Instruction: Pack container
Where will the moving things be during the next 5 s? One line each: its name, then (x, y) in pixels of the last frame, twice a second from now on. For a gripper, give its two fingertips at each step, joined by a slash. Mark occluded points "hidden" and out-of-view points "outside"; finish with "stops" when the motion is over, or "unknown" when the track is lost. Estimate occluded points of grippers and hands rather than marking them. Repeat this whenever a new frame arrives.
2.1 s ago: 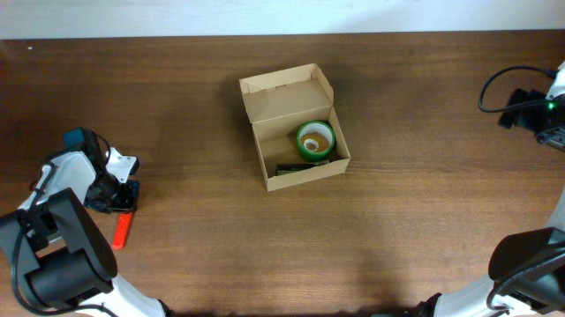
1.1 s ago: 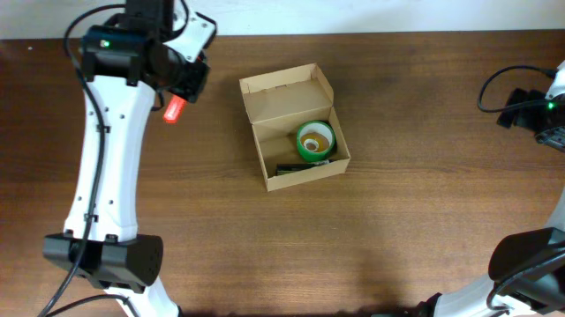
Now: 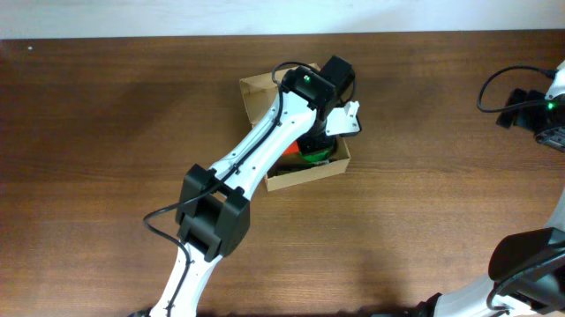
orange utility knife: (301, 144) (293, 148) (292, 149) (292, 148) (292, 148) (290, 148) (287, 148) stops
robot's left gripper: (313, 140)/(315, 146) (305, 137)/(307, 143) (301, 134)/(315, 165) (298, 95)/(314, 119) (186, 68)/(186, 68) (199, 103)/(199, 103) (200, 102)/(200, 102) (217, 91)/(217, 91) (237, 101)/(237, 101) (262, 105)/(262, 105) (266, 97)/(266, 97)
robot's right gripper: (499, 121)/(543, 139) (499, 121)/(543, 139) (499, 121)/(543, 140) (497, 120)/(535, 136) (417, 104)/(417, 104) (363, 166)/(363, 166) (344, 168)/(344, 168) (366, 107)/(366, 107) (345, 100)/(345, 100) (340, 106)/(340, 106) (329, 102)/(329, 102)

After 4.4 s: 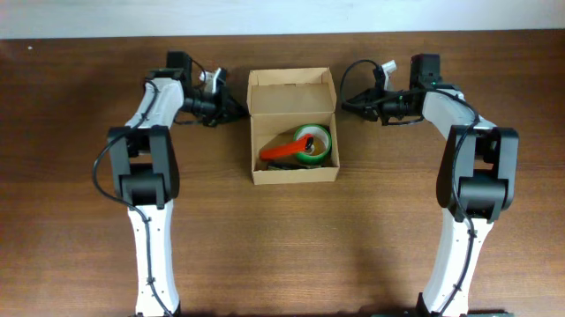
cardboard box with hinged lid: (293, 126) (291, 122) (288, 119) (288, 127) (295, 131) (295, 129) (295, 126) (295, 123) (292, 111) (288, 125) (287, 138)
robot's left gripper: (252, 112)/(252, 112) (264, 102)/(264, 102) (267, 76)/(267, 76) (265, 68)/(265, 68) (292, 98)/(292, 98) (298, 110)/(298, 110) (241, 103)/(241, 103) (253, 92)/(253, 92) (266, 86)/(266, 86) (271, 60)/(271, 60) (278, 104)/(278, 104)
robot's right gripper: (343, 105)/(343, 105) (330, 106)/(330, 106) (329, 83)/(329, 83) (330, 74)/(330, 74) (354, 94)/(354, 94) (363, 85)/(363, 85) (357, 103)/(357, 103) (342, 106)/(342, 106) (327, 98)/(327, 98) (332, 74)/(332, 74) (349, 70)/(349, 70)

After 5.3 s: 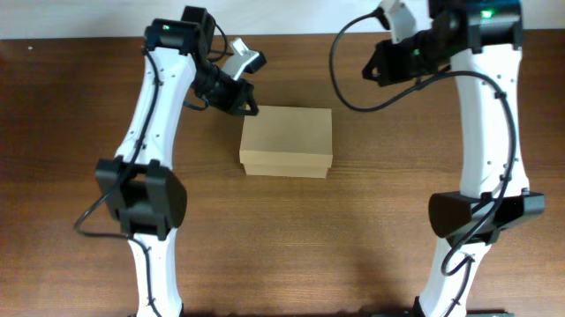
robot's left gripper: (258, 110)/(258, 110) (239, 119)/(239, 119) (239, 132)/(239, 132) (251, 132)/(251, 132) (255, 142)/(255, 142) (255, 148)/(255, 148) (253, 123)/(253, 123) (166, 80)/(169, 81) (114, 77)/(163, 88) stops
robot's right gripper: (363, 75)/(363, 75) (336, 127)/(336, 127) (331, 121)/(331, 121) (346, 153)/(346, 153) (332, 150)/(332, 150) (331, 157)/(331, 157) (335, 136)/(335, 136) (443, 96)/(443, 96) (436, 97)/(482, 101) (436, 97)/(482, 101) (465, 20)/(515, 36)

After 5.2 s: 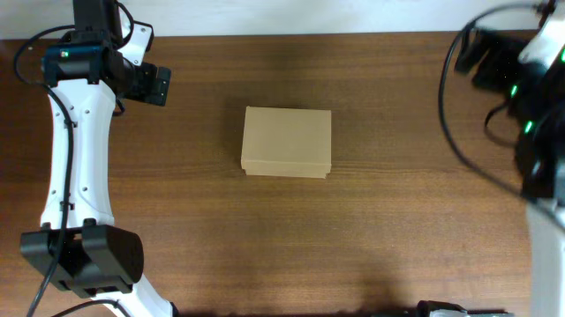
robot's left gripper: (114, 77)/(163, 88) (114, 77)/(163, 88) (114, 77)/(163, 88) (114, 77)/(163, 88) (114, 77)/(163, 88) (108, 77)/(158, 88) (117, 139)/(174, 149) (165, 185)/(212, 204) (160, 189)/(208, 203) (132, 195)/(182, 197) (132, 195)/(182, 197)
robot's right gripper: (466, 31)/(520, 45) (432, 172)/(479, 179) (403, 194)/(444, 198) (404, 191)/(444, 197) stops

